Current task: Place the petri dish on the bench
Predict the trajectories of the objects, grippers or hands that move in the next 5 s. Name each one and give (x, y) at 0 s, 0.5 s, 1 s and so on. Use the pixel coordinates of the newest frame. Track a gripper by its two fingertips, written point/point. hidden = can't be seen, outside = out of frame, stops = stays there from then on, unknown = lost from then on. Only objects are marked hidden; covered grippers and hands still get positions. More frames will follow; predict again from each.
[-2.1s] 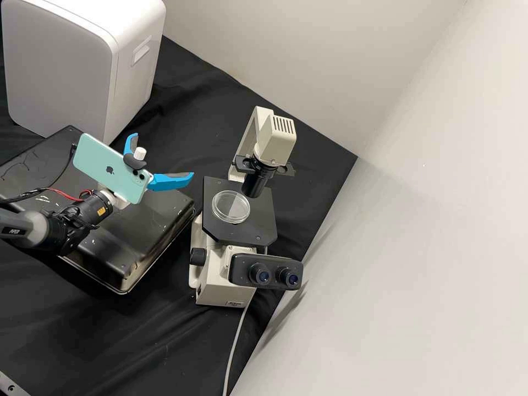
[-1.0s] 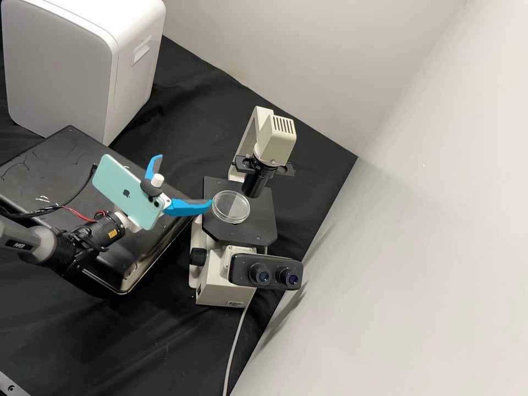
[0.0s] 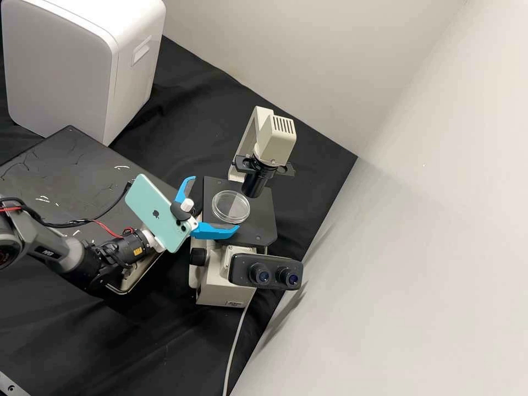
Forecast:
blue robot gripper: (196, 177)/(239, 227) (207, 180)/(250, 229) (218, 183)/(261, 231) (222, 184)/(264, 233) (229, 186)/(263, 228) (234, 188)/(261, 221) (236, 189)/(260, 218) (238, 190)/(259, 216) (234, 187)/(260, 222) (228, 183)/(262, 228) (221, 179)/(260, 230)

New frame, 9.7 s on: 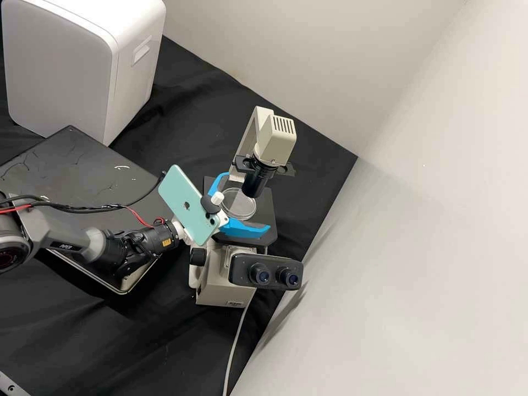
blue robot gripper: (229, 174)/(270, 227) (214, 171)/(255, 220) (214, 176)/(254, 225) (217, 177)/(258, 224) (220, 177)/(261, 223) (223, 176)/(264, 222) (224, 176)/(265, 221) (228, 177)/(263, 217) (231, 179)/(262, 214) (233, 180)/(262, 212) (228, 181)/(256, 214)

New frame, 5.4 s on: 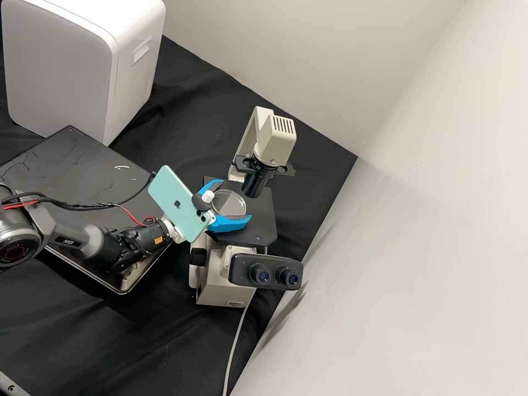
clear petri dish: (228, 205) (226, 204) (224, 202) (216, 194) (193, 179) (168, 164) (155, 159) (151, 171) (151, 185) (152, 191) (152, 191)
blue robot gripper: (223, 181)/(251, 215) (221, 180)/(250, 214) (219, 176)/(248, 211) (210, 168)/(241, 203) (185, 154)/(218, 186) (157, 139)/(195, 169) (143, 135)/(182, 164) (140, 147)/(178, 175) (141, 161)/(177, 189) (142, 167)/(178, 196) (142, 167)/(177, 196)

